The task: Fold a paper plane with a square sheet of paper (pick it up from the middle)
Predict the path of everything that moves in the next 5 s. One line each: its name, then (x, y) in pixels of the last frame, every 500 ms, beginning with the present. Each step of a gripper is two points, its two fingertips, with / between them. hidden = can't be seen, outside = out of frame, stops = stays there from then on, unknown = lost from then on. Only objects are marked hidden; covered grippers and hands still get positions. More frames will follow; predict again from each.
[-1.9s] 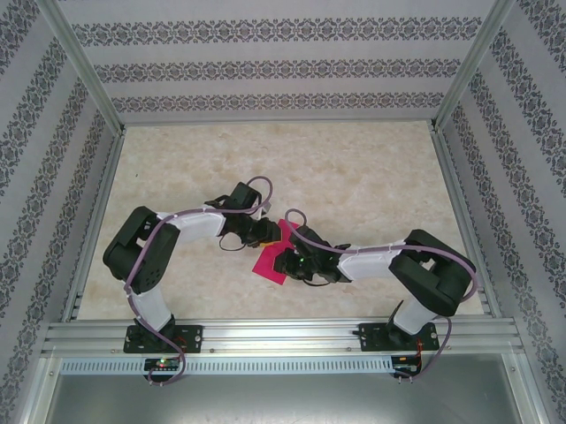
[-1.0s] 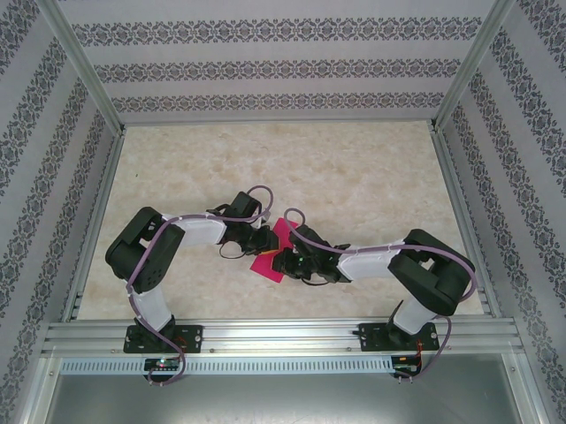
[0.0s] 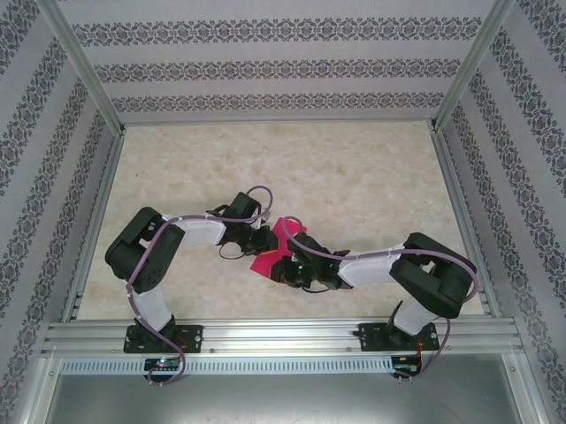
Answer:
pink folded paper sheet: (279, 250) (279, 250) (279, 250) (277, 248) (275, 245) (273, 241) stops
robot's left gripper: (273, 250)/(277, 249) (273, 251)/(277, 249) (273, 250)/(278, 249) (271, 246)/(276, 244) (271, 246)/(276, 244) (271, 245)/(276, 243) (266, 237)/(272, 234) (266, 238)/(272, 235) (264, 233)/(270, 230) stops
robot's right gripper: (271, 278)/(276, 279) (274, 275)/(279, 277) (274, 270)/(277, 272) (281, 276)/(284, 278) (263, 256)/(266, 258) (272, 268)/(274, 269) (275, 271)/(278, 273) (261, 257)/(263, 258) (267, 263)/(267, 264) stops

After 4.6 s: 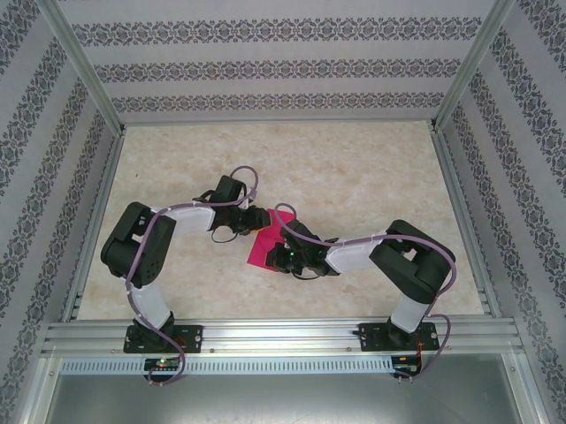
pink folded paper sheet: (272, 240) (272, 240) (272, 240) (273, 242) (273, 242) (273, 241) (273, 242) (271, 241) (271, 240) (297, 220) (316, 240)
robot's left gripper: (262, 228)/(270, 224) (266, 237)/(271, 234) (264, 238)/(269, 235) (260, 234)/(266, 231) (265, 230)/(272, 227) (265, 234)/(271, 232) (265, 239)/(271, 236) (265, 239)/(271, 237) (262, 237)/(269, 234) (249, 218)/(258, 215) (225, 218)/(235, 214)
robot's right gripper: (267, 264)/(268, 265) (267, 264)/(268, 265) (268, 265)/(268, 265) (276, 268)/(279, 269) (284, 244)/(296, 250) (278, 246)/(291, 251) (276, 245)/(286, 250) (274, 246)/(280, 249) (275, 247)/(277, 248) (293, 230)/(294, 230) (322, 233)/(323, 233)

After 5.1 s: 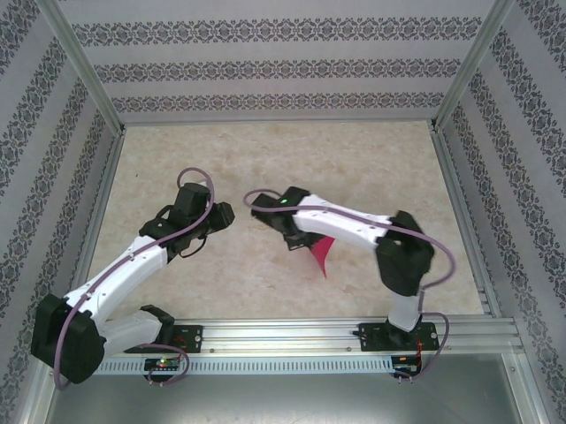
pink folded paper sheet: (319, 246) (290, 261) (290, 261) (288, 259) (281, 254) (280, 254) (280, 254) (280, 254) (278, 253) stops
robot's left gripper: (219, 217)/(230, 213) (200, 221)/(212, 215) (241, 232)/(249, 229) (281, 261)/(289, 260) (274, 252)/(282, 251) (269, 248)/(276, 248) (265, 253)/(271, 252) (265, 252)/(271, 252) (263, 252)/(269, 251) (262, 251)/(268, 251) (255, 246)/(268, 247)
robot's right gripper: (312, 238)/(313, 238) (268, 263)/(283, 257) (304, 257)/(308, 258) (297, 254)/(299, 256) (286, 248)/(289, 250) (290, 241)/(298, 244) (293, 252)/(302, 257) (288, 252)/(297, 257) (284, 250)/(293, 255) (279, 246)/(288, 251) (283, 247)/(284, 247)

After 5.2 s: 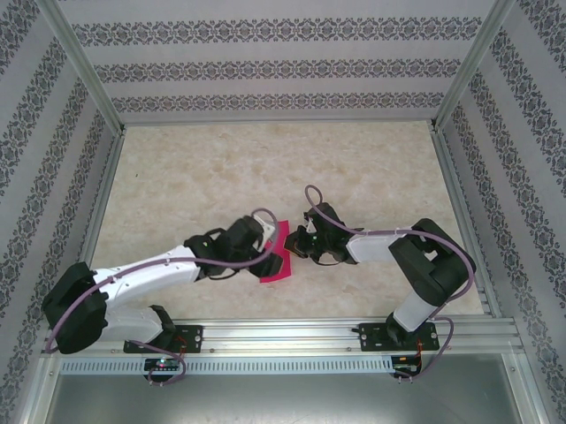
pink folded paper sheet: (275, 252) (275, 248) (274, 245) (274, 245) (274, 246) (274, 245) (274, 244) stops
robot's left gripper: (264, 256)/(278, 263) (272, 270)/(288, 287) (274, 267)/(281, 273) (275, 266)/(282, 273) (273, 267)/(282, 275) (272, 267)/(283, 276) (271, 269)/(285, 281) (275, 269)/(280, 274) (276, 265)/(276, 266) (266, 266)/(267, 266) (264, 263)/(265, 264)
robot's right gripper: (283, 247)/(284, 247) (283, 245)/(284, 245) (283, 246)/(285, 247) (285, 250)/(287, 252) (282, 248)/(285, 250) (282, 248)/(285, 250) (282, 245)/(284, 247) (282, 244)/(285, 246) (285, 241)/(292, 246) (278, 225)/(280, 226) (276, 232)/(278, 233)

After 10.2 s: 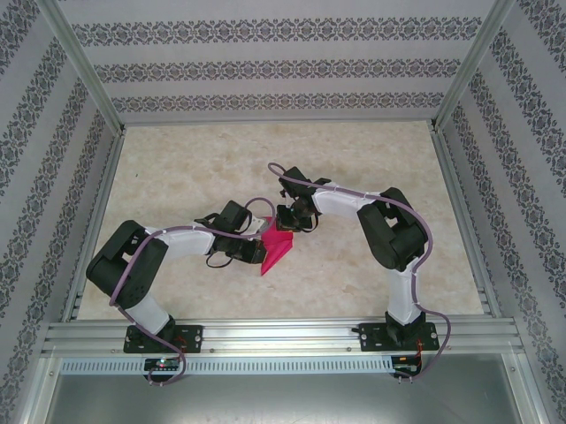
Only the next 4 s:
robot's right gripper: (280, 230)/(283, 230) (279, 229)/(283, 230) (279, 232)/(280, 232) (274, 242)/(275, 243) (274, 247)/(275, 248) (274, 246)/(276, 247) (281, 244)/(283, 245) (287, 238)/(289, 239) (290, 241)/(292, 243)

